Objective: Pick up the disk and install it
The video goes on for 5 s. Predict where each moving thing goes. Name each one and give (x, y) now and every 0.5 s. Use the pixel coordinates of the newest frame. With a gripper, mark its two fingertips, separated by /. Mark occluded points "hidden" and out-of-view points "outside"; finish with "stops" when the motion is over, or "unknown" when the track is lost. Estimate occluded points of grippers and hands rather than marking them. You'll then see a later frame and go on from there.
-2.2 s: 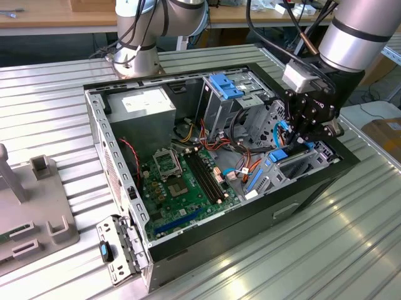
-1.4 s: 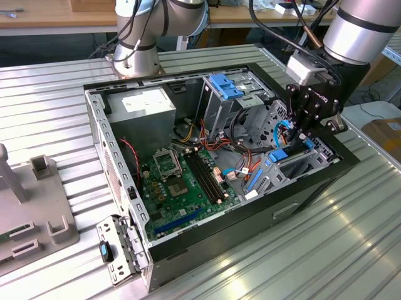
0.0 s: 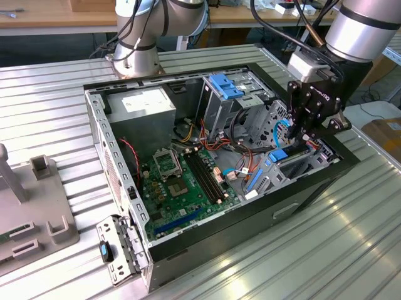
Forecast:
gripper: (294, 138)/(299, 143) (294, 136)/(300, 143) (295, 136)/(302, 143) (298, 135)/(305, 142) (301, 138)/(308, 144) (309, 146)/(317, 153) (311, 147)/(319, 154) (315, 146)/(323, 153) stops

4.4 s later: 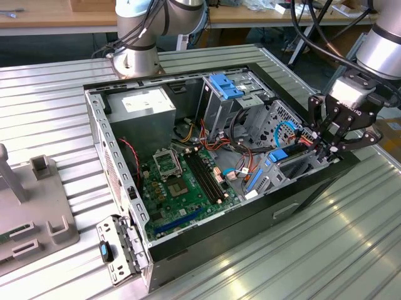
gripper: (316, 147)/(325, 154) (316, 147)/(324, 154) (315, 147)/(324, 153) (318, 149)/(322, 152) (318, 149)/(321, 151) (320, 148)/(322, 150) (322, 145)/(325, 147) (319, 146)/(322, 148) (314, 146)/(316, 148) (311, 146)/(314, 148) (306, 148)/(309, 150)

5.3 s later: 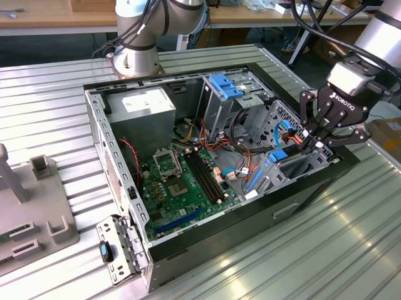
multicolored SATA power cable: (296, 141) (294, 139) (291, 138) (289, 136) stops
gripper: (305, 147)/(308, 150) (303, 146)/(305, 149) (299, 142)/(301, 144) (297, 141)/(300, 144) stops

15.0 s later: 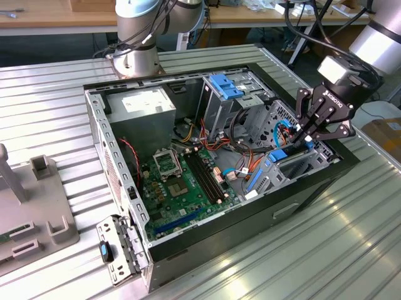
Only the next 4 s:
gripper: (296, 143)/(298, 145) (296, 143)/(298, 145) (295, 141)/(299, 146) (300, 134)/(305, 139) (302, 131)/(307, 136) (302, 130)/(307, 135) (292, 131)/(297, 137) stops

